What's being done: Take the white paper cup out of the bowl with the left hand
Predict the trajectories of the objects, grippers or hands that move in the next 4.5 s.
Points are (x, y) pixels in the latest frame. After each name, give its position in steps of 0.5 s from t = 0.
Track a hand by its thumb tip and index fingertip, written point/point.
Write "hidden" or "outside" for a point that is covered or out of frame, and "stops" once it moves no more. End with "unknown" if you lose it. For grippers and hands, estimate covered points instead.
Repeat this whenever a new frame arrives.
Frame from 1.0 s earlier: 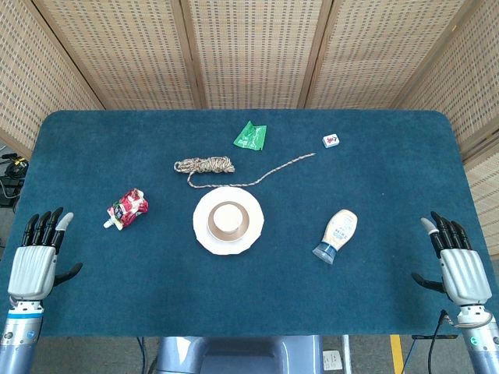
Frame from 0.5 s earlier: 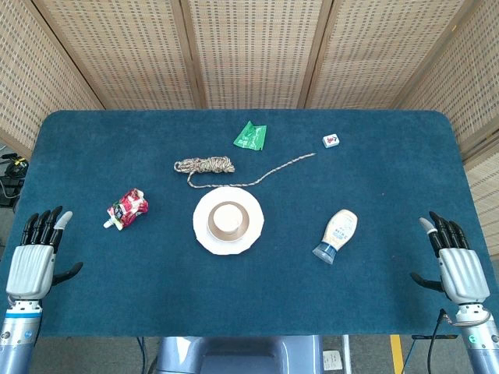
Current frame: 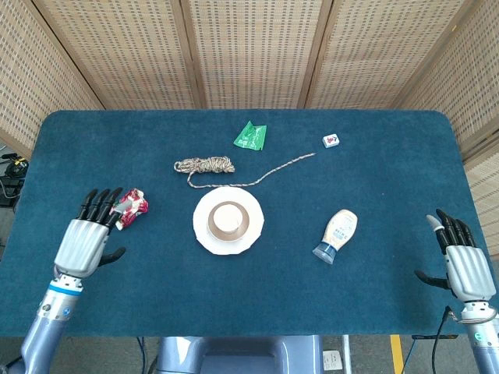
white paper cup: (228, 218) (228, 218) (228, 218) (228, 218) (228, 219) (226, 213) (185, 203) (161, 212) stops
left hand: (124, 249)/(129, 202) (171, 238)/(193, 189) (211, 237)/(230, 197) (221, 231)/(236, 197) (221, 228)/(236, 200) (216, 226)/(232, 193) (173, 220)/(186, 181) (150, 228)/(163, 192) (151, 233)/(165, 185) (119, 230)/(119, 178)
right hand: (416, 272)/(428, 216) (420, 270)/(435, 214) (424, 268)/(442, 212) (430, 266)/(449, 210) (430, 266)/(450, 210) (431, 266)/(451, 210) (426, 268)/(445, 211) (423, 270)/(438, 213) (420, 271)/(436, 215) (418, 272)/(430, 217)

